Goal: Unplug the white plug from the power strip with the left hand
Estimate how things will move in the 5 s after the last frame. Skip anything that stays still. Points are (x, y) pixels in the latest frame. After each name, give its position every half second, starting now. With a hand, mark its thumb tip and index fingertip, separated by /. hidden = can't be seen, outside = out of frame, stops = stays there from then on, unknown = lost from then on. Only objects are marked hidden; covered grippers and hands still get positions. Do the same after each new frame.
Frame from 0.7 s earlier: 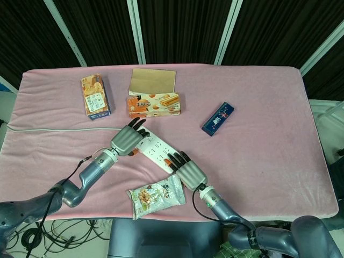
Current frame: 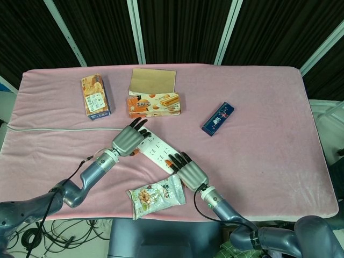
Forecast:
left robot hand: (139, 150)/(151, 135) (141, 154)/(154, 138) (141, 154)/(153, 140) (141, 152)/(152, 141) (141, 153)/(152, 142) (141, 152)/(152, 142) (141, 150)/(151, 141) (141, 149)/(151, 139) (141, 149)/(151, 138) stops

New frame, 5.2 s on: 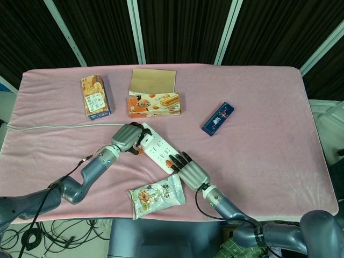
white plug: (146, 140) (150, 138) (152, 138) (156, 138) (155, 137) (145, 137) (120, 146) (96, 157) (93, 162) (96, 167) (96, 167)
left robot hand: (143, 150)/(151, 135) (146, 148)/(154, 131) (148, 147)/(156, 130) (153, 149)/(160, 131) (153, 147)/(159, 130) (141, 146)/(150, 130) (115, 153)/(124, 138) (90, 163)/(100, 149) (80, 170)/(94, 147) (71, 173)/(81, 141) (45, 184)/(42, 147)
right robot hand: (180, 178)/(166, 161) (180, 178)/(166, 160) (181, 178)/(167, 159) (180, 179)/(166, 162) (182, 177)/(167, 161) (192, 167)/(178, 146) (221, 155)/(211, 130) (256, 152)/(251, 124) (273, 156)/(271, 126) (283, 161)/(285, 129) (291, 180)/(297, 147)

